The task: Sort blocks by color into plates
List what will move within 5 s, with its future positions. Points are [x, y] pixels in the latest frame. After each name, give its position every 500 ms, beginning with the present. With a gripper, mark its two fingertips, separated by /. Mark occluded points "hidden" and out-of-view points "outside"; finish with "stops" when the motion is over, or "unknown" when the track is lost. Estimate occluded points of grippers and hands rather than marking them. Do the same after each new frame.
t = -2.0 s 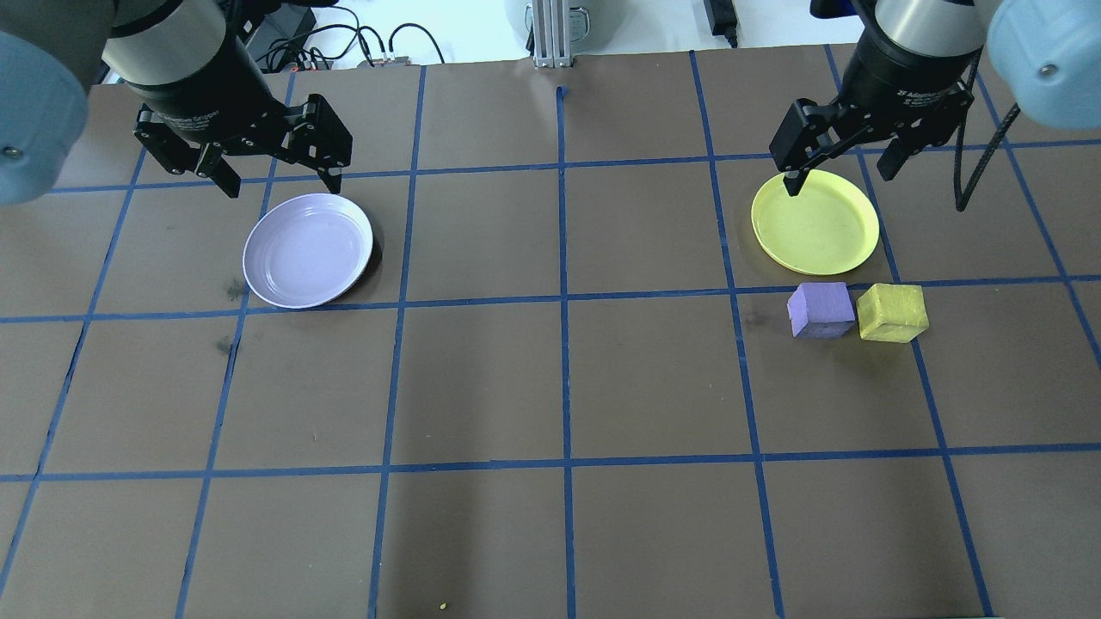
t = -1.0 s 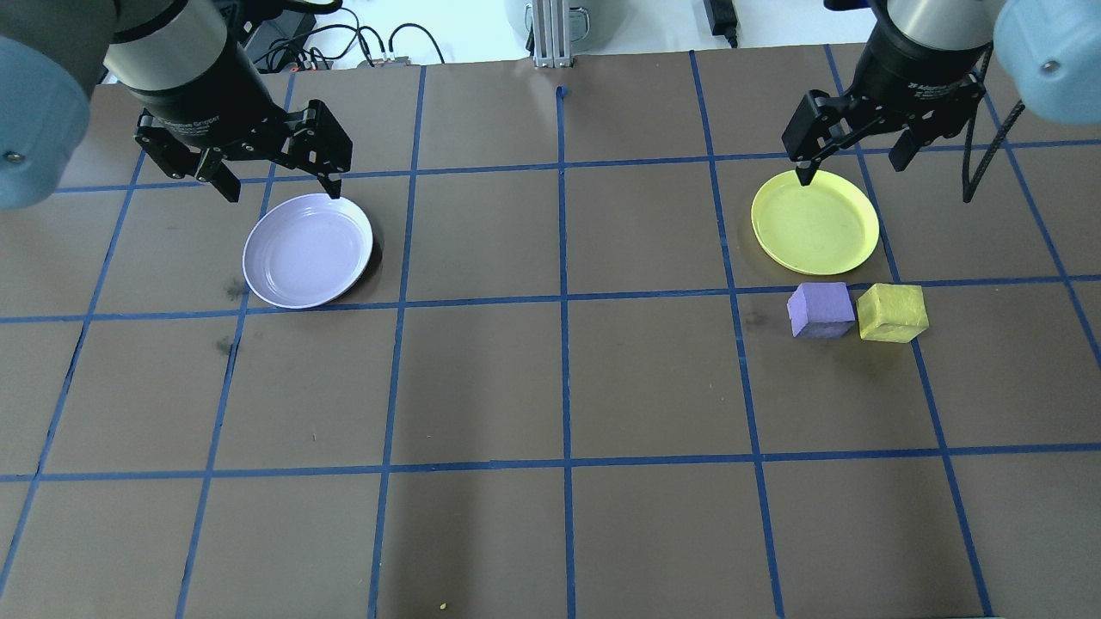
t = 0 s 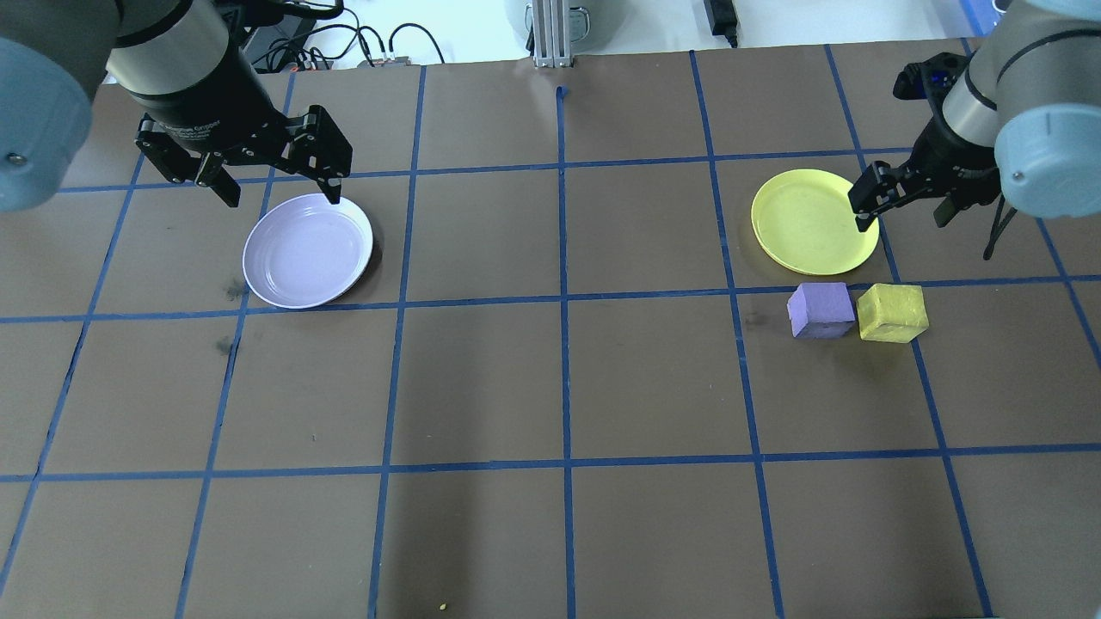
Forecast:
yellow block: [893, 313] [893, 313] [893, 313] [895, 313] [914, 287] [894, 233] [843, 207] [832, 211] stops
robot's right gripper: [864, 225]/[938, 221] [874, 269]/[941, 268] [865, 296]/[923, 296] [881, 318]/[903, 318] [898, 304]/[921, 303] [894, 232]/[917, 231] [826, 212]/[851, 209] [803, 213]/[859, 205] [804, 213]/[862, 206] [794, 265]/[854, 262] [814, 321]/[828, 320]

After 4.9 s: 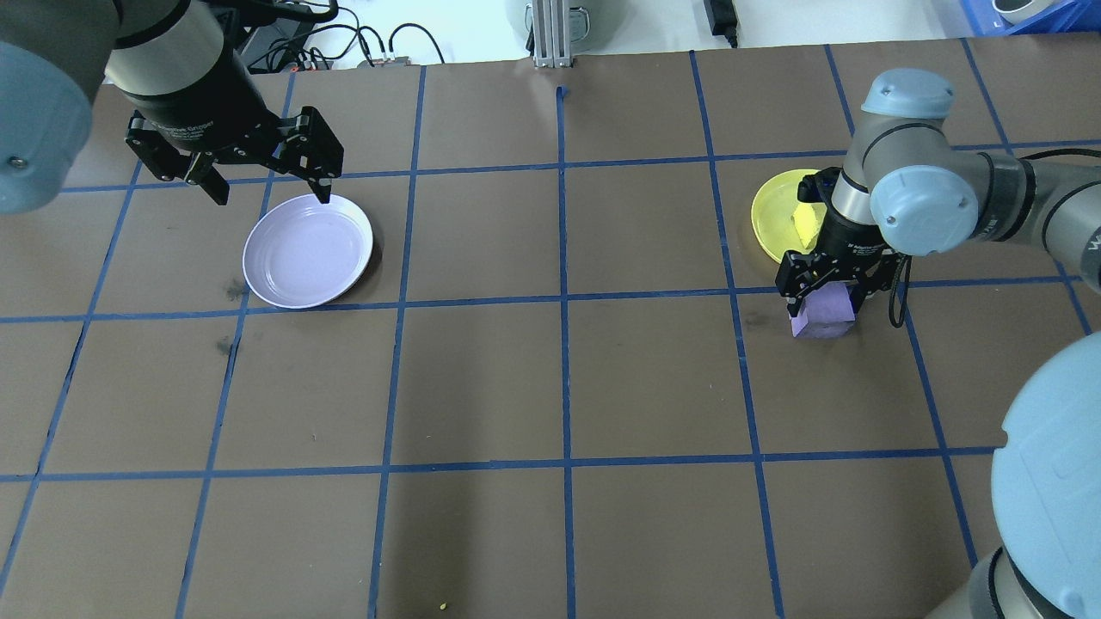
purple block: [821, 309] [821, 309] [738, 303] [635, 300] [529, 317] [497, 335] stops
robot's left gripper: [228, 196]/[323, 195] [228, 197]/[323, 196] [224, 198]/[319, 196] [217, 202]/[312, 199] [216, 203]/[310, 200] [214, 202]/[309, 200] [226, 206]/[318, 202] [291, 205]/[373, 196] [411, 229]/[482, 220] [436, 272]/[503, 265] [443, 307]/[507, 300]
robot's right gripper: [810, 316]/[832, 315] [820, 325]/[827, 325] [778, 316]/[793, 316] [622, 314]/[645, 312] [495, 333]/[532, 327] [461, 352]/[526, 339] [475, 315]/[542, 304] [592, 208]/[667, 211] [701, 196]/[792, 201] [720, 206]/[816, 211] [722, 207]/[819, 212]

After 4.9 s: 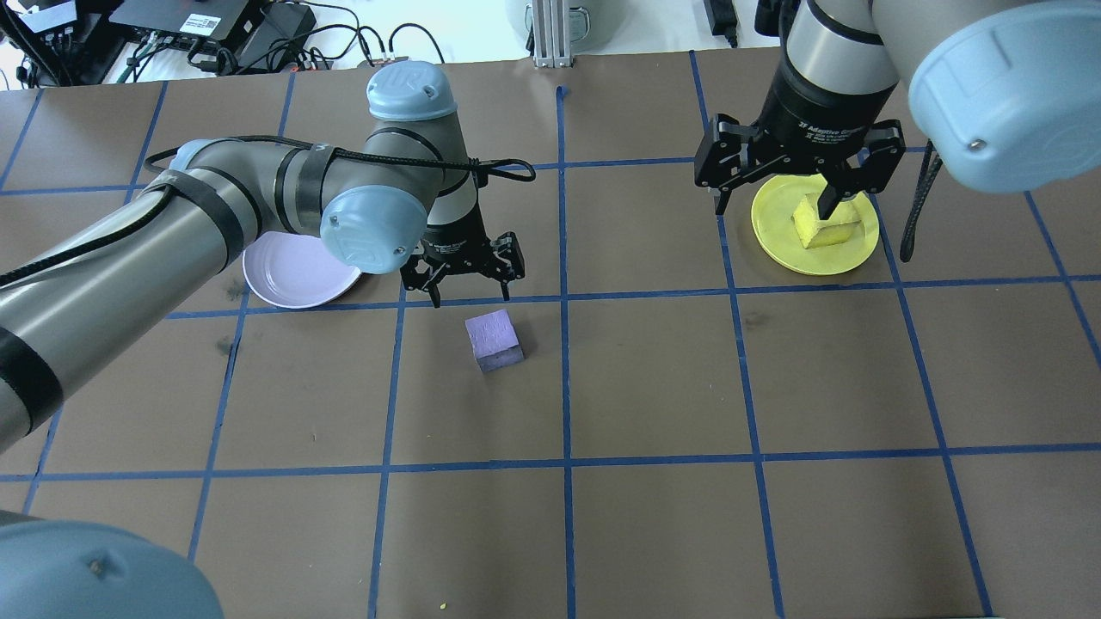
purple block: [494, 339] [494, 339] [494, 339] [494, 338] [476, 320] [404, 273] [310, 230] [289, 227] stops
robot's left gripper: [441, 303]/[506, 297] [448, 316]/[511, 310] [461, 328]/[520, 321] [493, 339]/[493, 339] [487, 328]/[487, 328] [409, 264]/[409, 264] [304, 218]/[304, 218] [264, 217]/[313, 218] [257, 216]/[316, 217] [230, 203]/[295, 206] [225, 186]/[301, 186]

